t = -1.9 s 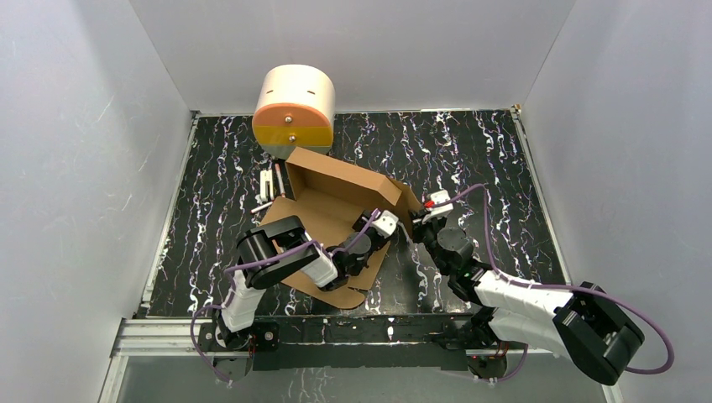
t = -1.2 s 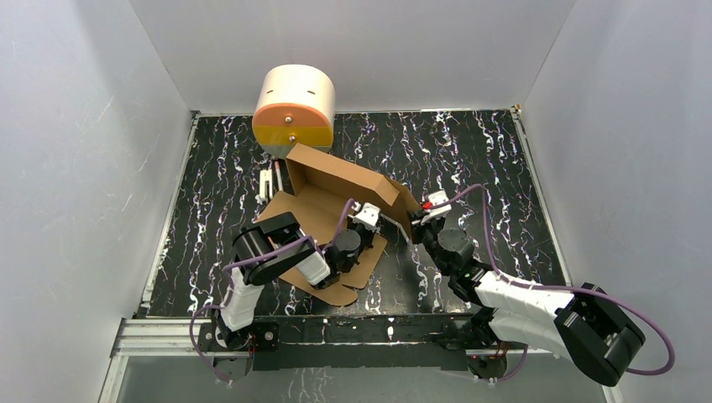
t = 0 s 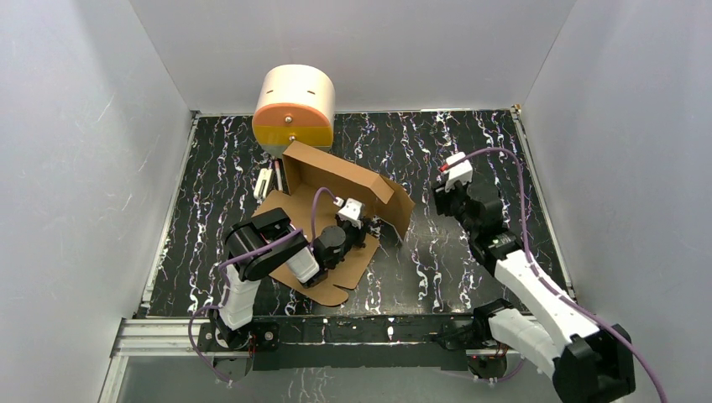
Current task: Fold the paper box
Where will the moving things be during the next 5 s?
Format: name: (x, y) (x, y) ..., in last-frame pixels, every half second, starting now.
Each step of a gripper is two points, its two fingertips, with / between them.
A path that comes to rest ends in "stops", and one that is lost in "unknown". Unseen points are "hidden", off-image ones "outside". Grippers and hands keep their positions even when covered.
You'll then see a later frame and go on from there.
brown cardboard box: (330, 218) (330, 218) (327, 219) (323, 219) (319, 221) (316, 223) (316, 223) (316, 223) (317, 223) (319, 221) (325, 221)
robot's left gripper: (368, 216)/(370, 217) (368, 216)/(370, 217) (369, 216)/(370, 217) (370, 217)/(371, 218) (366, 212)/(370, 214) (351, 209)/(357, 212) (318, 192)/(328, 190) (311, 182)/(317, 174) (316, 163)/(317, 158) (319, 162)/(319, 161) (321, 168)/(321, 167)
robot's right gripper: (433, 189)/(449, 182) (405, 201)/(413, 194) (393, 210)/(399, 202) (378, 212)/(384, 204) (377, 213)/(383, 204) (373, 216)/(380, 206) (369, 222)/(376, 211) (367, 223)/(375, 211) (366, 223)/(377, 210) (361, 216)/(375, 203) (363, 206)/(378, 195)

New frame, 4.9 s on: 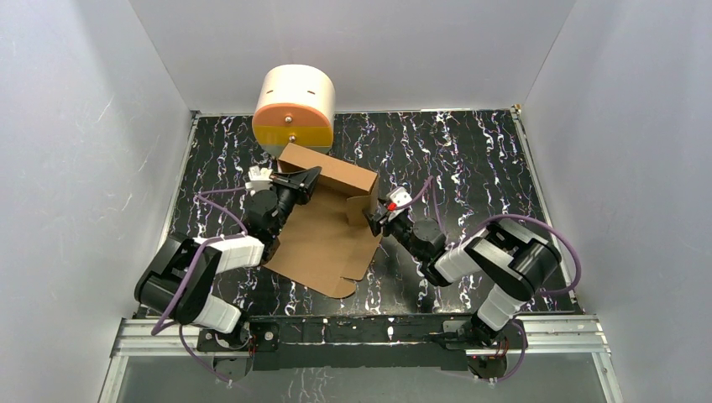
brown cardboard box: (324, 220) (332, 222) (336, 224) (336, 225) (336, 226) (339, 226) (351, 227) (362, 228) (365, 243) (365, 251) (363, 253)
robot's left gripper: (320, 168)/(320, 167) (327, 173)/(327, 172) (331, 177)/(331, 176) (329, 178)/(329, 177) (330, 180)/(330, 179) (330, 180)/(330, 179) (338, 193)/(339, 186) (320, 202)/(329, 196) (306, 174)/(328, 171) (335, 181)/(355, 178) (344, 182)/(360, 180)
robot's right gripper: (363, 207)/(378, 196) (371, 198)/(386, 190) (374, 197)/(390, 188) (371, 197)/(390, 183) (369, 190)/(385, 177) (376, 179)/(382, 174) (383, 171)/(386, 169) (391, 168)/(393, 167) (385, 177)/(386, 176) (376, 186)/(379, 184) (372, 193)/(376, 190)

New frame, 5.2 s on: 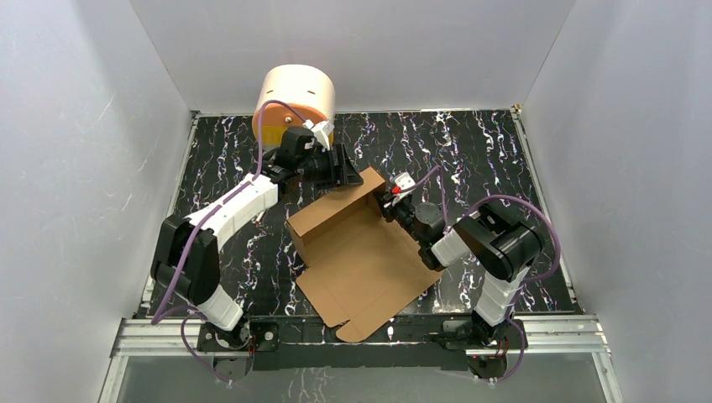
brown cardboard box: (363, 253) (364, 252) (367, 250) (368, 249) (367, 248) (367, 248) (368, 248) (370, 246) (365, 233) (350, 220) (349, 217)
robot's left gripper: (346, 184)/(362, 181) (350, 188)/(364, 185) (351, 189)/(364, 185) (339, 189)/(357, 186) (315, 171)/(337, 176) (341, 195)/(362, 212) (339, 192)/(351, 205) (334, 186)/(336, 188) (308, 193)/(311, 194) (299, 230)/(301, 229) (315, 224)/(320, 221)
robot's right gripper: (374, 190)/(378, 188) (378, 189)/(382, 187) (380, 184)/(385, 183) (375, 186)/(387, 181) (382, 192)/(409, 182) (399, 208)/(428, 201) (408, 214)/(439, 210) (411, 211)/(442, 206) (416, 177)/(451, 167) (402, 165)/(436, 150) (385, 168)/(415, 150)

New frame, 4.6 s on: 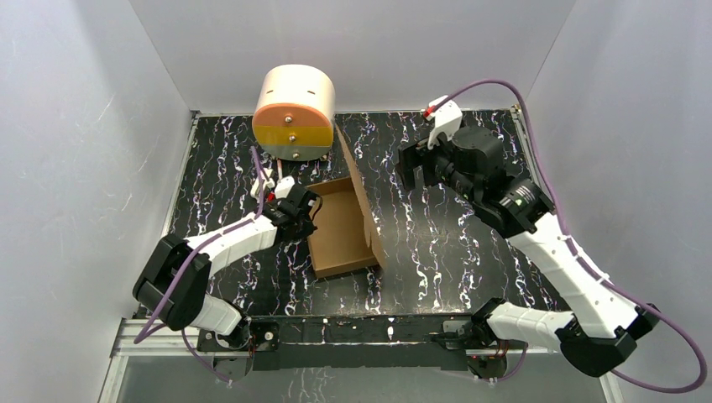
brown cardboard box: (346, 218) (351, 217) (355, 216) (356, 217) (357, 218) (355, 215) (353, 210) (353, 215) (353, 215) (353, 209) (357, 206)
robot's left gripper: (305, 229)/(306, 229) (313, 220)/(321, 215) (287, 210)/(312, 201) (259, 201)/(289, 195) (243, 199)/(274, 191) (236, 199)/(268, 193) (245, 196)/(277, 196) (257, 193)/(288, 198) (267, 181)/(292, 188) (281, 173)/(298, 180) (293, 177)/(300, 180)
robot's right gripper: (397, 164)/(430, 148) (382, 167)/(411, 150) (356, 171)/(383, 152) (352, 179)/(369, 165) (359, 172)/(360, 172) (345, 178)/(345, 178) (350, 175)/(353, 158) (394, 177)/(410, 151) (411, 194)/(428, 173) (410, 185)/(419, 174) (413, 180)/(415, 178)

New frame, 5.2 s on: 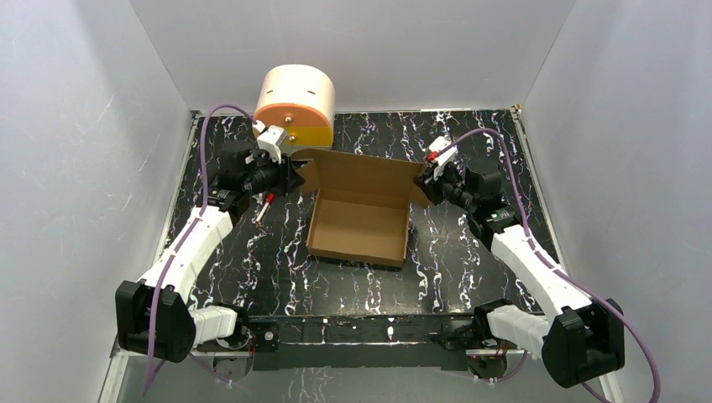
brown cardboard box: (360, 206) (368, 213) (368, 211) (362, 204) (352, 199) (350, 197) (342, 191) (346, 186) (348, 188) (346, 197) (344, 200)
robot's left gripper: (298, 177)/(305, 180) (300, 177)/(305, 179) (300, 177)/(304, 178) (306, 178)/(309, 179) (306, 178)/(309, 179) (309, 179)/(311, 179) (317, 183)/(320, 183) (276, 168)/(294, 171) (267, 151)/(286, 156) (274, 146)/(289, 155) (279, 154)/(291, 166)
robot's right gripper: (413, 179)/(415, 178) (422, 185)/(435, 176) (432, 193)/(437, 190) (425, 187)/(425, 187) (409, 182)/(409, 182) (407, 177)/(407, 177) (397, 176)/(397, 176) (404, 174)/(404, 174) (412, 180)/(412, 180) (410, 177)/(410, 177) (406, 181)/(406, 181)

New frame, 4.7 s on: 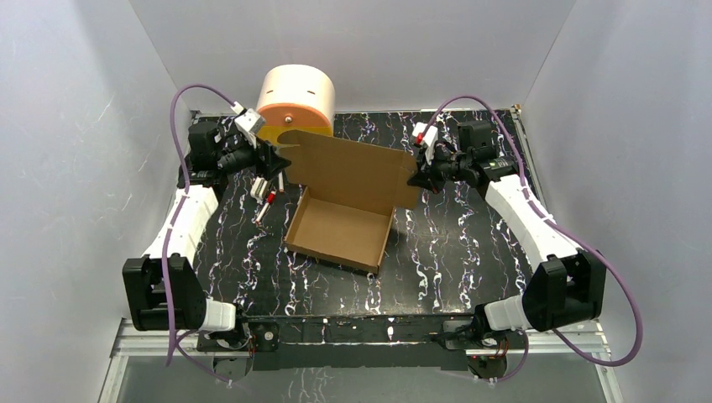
brown cardboard box: (345, 200) (343, 199) (342, 198) (340, 197) (344, 194) (352, 192) (355, 198) (355, 209) (355, 220) stops
robot's left gripper: (277, 149)/(290, 161) (280, 155)/(290, 165) (287, 161)/(288, 163) (285, 164)/(286, 164) (290, 160)/(292, 160) (303, 166)/(304, 166) (308, 175)/(309, 175) (309, 191)/(310, 191) (308, 216)/(311, 216) (294, 238)/(305, 234) (260, 220)/(280, 214)
robot's right gripper: (407, 180)/(407, 180) (406, 181)/(406, 181) (405, 180)/(405, 180) (398, 173)/(398, 173) (393, 171)/(393, 171) (400, 163)/(400, 163) (404, 172)/(404, 172) (405, 185)/(405, 185) (399, 211)/(406, 210) (398, 228)/(419, 223) (420, 220)/(448, 212)

